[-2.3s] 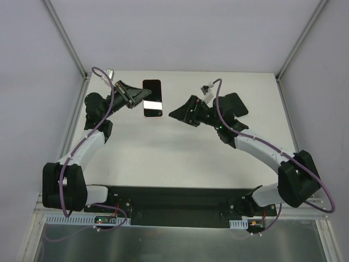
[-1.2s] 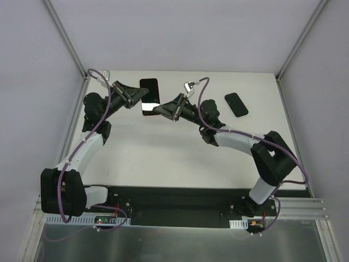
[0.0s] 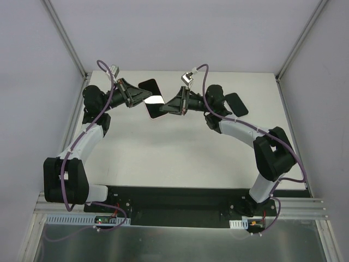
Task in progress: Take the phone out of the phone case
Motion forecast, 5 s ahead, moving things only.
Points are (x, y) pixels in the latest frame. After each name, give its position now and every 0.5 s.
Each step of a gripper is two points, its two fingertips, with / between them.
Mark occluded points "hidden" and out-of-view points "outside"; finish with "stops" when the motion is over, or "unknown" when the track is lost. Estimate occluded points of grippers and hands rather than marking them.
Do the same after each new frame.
blue phone with black screen: (153, 99) (150, 98) (149, 96) (149, 95) (148, 94) (149, 95) (149, 95) (149, 96) (146, 93) (142, 86) (138, 79)
pink phone case: (153, 99) (150, 99) (149, 97) (149, 95) (148, 94) (149, 95) (149, 95) (149, 97) (146, 93) (142, 87) (138, 80)
robot's left gripper: (151, 94)/(151, 93) (147, 93)/(147, 93) (146, 92)/(146, 92) (146, 91)/(145, 90) (145, 90)/(145, 89) (145, 89)/(145, 89) (146, 90)/(145, 89) (146, 92)/(146, 91) (145, 90)/(144, 89) (140, 85)/(140, 84) (135, 75)/(134, 74)
robot's right gripper: (160, 109)/(160, 109) (173, 110)/(183, 111) (182, 114)/(189, 115) (164, 101)/(165, 103) (163, 99)/(162, 101) (162, 101)/(162, 102) (163, 103)/(163, 104) (162, 104)/(162, 104) (159, 98)/(158, 99) (154, 90)/(154, 91) (151, 82)/(151, 82)

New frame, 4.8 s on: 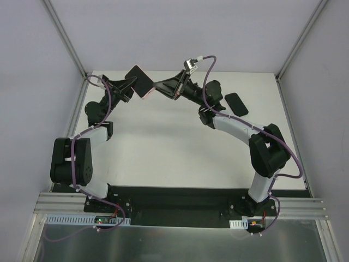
blue phone with black screen: (140, 82) (135, 76) (132, 72) (127, 66) (124, 63) (123, 60) (128, 64) (138, 73) (145, 85) (149, 92) (149, 93)
pink phone case: (140, 82) (135, 76) (132, 73) (127, 67) (124, 63) (123, 60) (128, 64) (138, 73) (145, 85) (149, 92) (149, 93)
robot's left gripper: (138, 79)/(137, 78) (133, 73)/(132, 72) (129, 70)/(128, 69) (125, 64)/(124, 64) (122, 62)/(121, 61) (121, 57)/(119, 57) (119, 54)/(118, 53) (126, 60)/(125, 60) (144, 83)/(144, 82) (146, 87)/(145, 86) (146, 87)/(145, 87)
robot's right gripper: (153, 85)/(152, 85) (149, 79)/(149, 80) (146, 73)/(145, 74) (143, 67)/(142, 67) (140, 63)/(139, 64) (139, 60)/(138, 60) (138, 56)/(137, 57) (142, 72)/(140, 73) (150, 111)/(152, 112) (162, 117)/(164, 116) (162, 108)/(164, 108)

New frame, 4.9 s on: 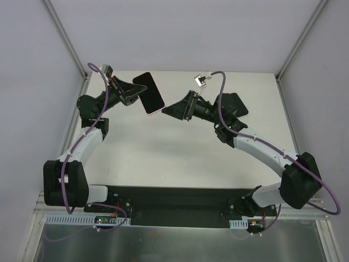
blue phone with black screen: (149, 93) (148, 91) (147, 86) (141, 77) (136, 69) (135, 70) (135, 70) (137, 72) (138, 74) stops
pink phone case: (149, 93) (148, 91) (147, 87) (141, 77) (136, 69) (135, 70) (135, 71) (137, 72) (138, 74) stops
robot's left gripper: (146, 87)/(145, 87) (146, 87)/(145, 86) (145, 82)/(144, 81) (135, 67)/(134, 66) (132, 66)/(131, 65) (132, 67)/(131, 67) (132, 68)/(131, 67) (134, 70)/(133, 69) (135, 71)/(134, 70) stops
robot's right gripper: (162, 109)/(165, 109) (160, 102)/(160, 102) (160, 95)/(159, 96) (154, 76)/(153, 77) (151, 71)/(150, 73) (151, 72)/(149, 73) (153, 72)/(152, 73) (154, 76)/(152, 77) (153, 77)/(153, 78) (154, 76)/(153, 77) (155, 76)/(155, 76)

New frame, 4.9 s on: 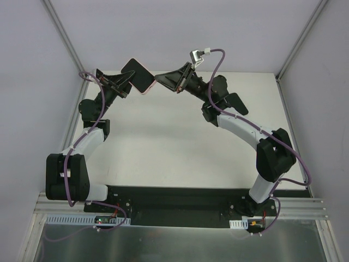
robot's left gripper: (135, 73)/(134, 72) (134, 72)/(133, 71) (135, 71)/(134, 70) (136, 73)/(135, 72) (136, 73)/(135, 72) (135, 73)/(134, 72) (135, 73)/(134, 73) (133, 73)/(132, 72) (128, 69)/(128, 68) (129, 69)/(128, 69) (132, 72)/(131, 71)
robot's right gripper: (155, 76)/(155, 76) (156, 76)/(156, 77) (156, 76)/(155, 77) (159, 81)/(158, 83) (159, 83)/(158, 85) (158, 85)/(158, 85) (158, 86)/(158, 86) (157, 86)/(157, 86) (150, 81)/(150, 82) (148, 86)/(148, 87) (140, 91)/(142, 93)

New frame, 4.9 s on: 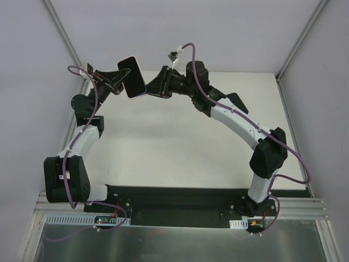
blue phone with black screen: (132, 77) (134, 85) (142, 94) (174, 112) (193, 125) (191, 128) (191, 131) (192, 134) (193, 138) (193, 139) (190, 139)
pink phone case: (132, 77) (134, 85) (142, 95) (174, 113) (194, 125) (192, 128) (192, 132) (193, 135) (194, 138) (194, 140) (192, 140)
robot's left gripper: (131, 71)/(131, 70) (135, 79)/(134, 78) (146, 92)/(145, 87) (158, 114)/(162, 107) (178, 138)/(190, 138) (179, 137)/(191, 138) (181, 131)/(192, 130) (185, 135)/(195, 135) (185, 137)/(196, 136) (184, 141)/(194, 140) (182, 143)/(193, 142)
robot's right gripper: (141, 91)/(143, 92) (140, 97)/(141, 99) (148, 106)/(148, 107) (178, 119)/(179, 119) (196, 133)/(197, 134) (194, 136)/(195, 136) (194, 139)/(195, 139) (196, 141)/(197, 141) (197, 142)/(198, 142) (196, 145)/(197, 145) (193, 147)/(194, 147)

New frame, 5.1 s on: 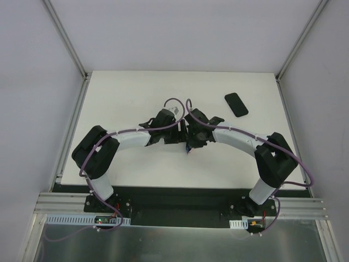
blue phone with black screen: (189, 139) (188, 139) (190, 141) (190, 142) (171, 132) (151, 123) (130, 122) (126, 121) stops
pink phone case: (190, 140) (190, 140) (192, 142) (196, 143) (200, 132) (203, 123) (201, 127) stops
robot's left gripper: (180, 143)/(191, 142) (183, 142)/(189, 142) (191, 141)/(191, 141) (191, 145)/(191, 145) (177, 144)/(177, 144) (149, 121)/(150, 121) (129, 122)/(129, 122) (126, 118)/(126, 118) (121, 117)/(134, 121) (124, 113)/(141, 115) (135, 108)/(155, 108)
robot's right gripper: (190, 147)/(191, 147) (186, 146)/(188, 147) (188, 145)/(190, 145) (199, 151)/(200, 151) (213, 143)/(214, 143) (204, 131)/(205, 132) (201, 133)/(217, 137) (213, 133)/(230, 136) (216, 135)/(234, 138) (230, 118)/(249, 121) (236, 110)/(252, 111)

